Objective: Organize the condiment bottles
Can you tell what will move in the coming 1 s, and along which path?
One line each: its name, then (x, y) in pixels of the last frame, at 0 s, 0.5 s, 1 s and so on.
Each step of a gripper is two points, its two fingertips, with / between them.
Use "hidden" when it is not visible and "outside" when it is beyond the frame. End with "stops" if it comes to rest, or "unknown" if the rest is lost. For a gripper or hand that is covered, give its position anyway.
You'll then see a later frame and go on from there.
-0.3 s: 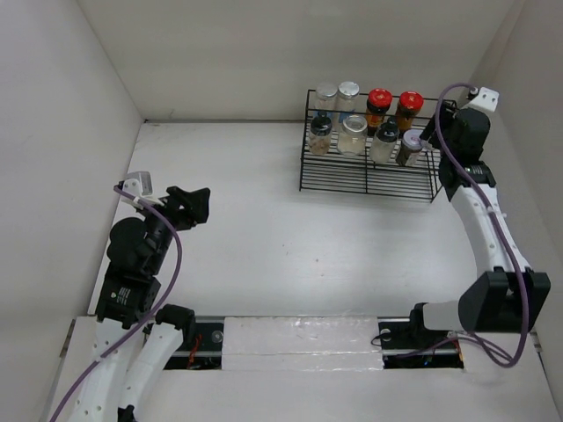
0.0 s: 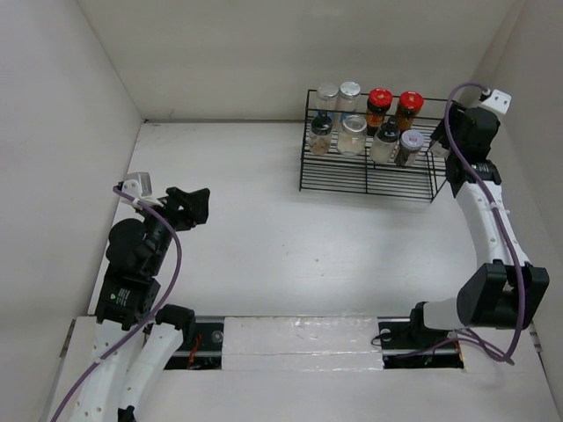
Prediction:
white-lidded jar with pale label: (442, 142) (432, 150) (436, 147)
robot's right gripper: (443, 124)/(465, 134) (431, 136)/(452, 145) (441, 108)/(471, 124)

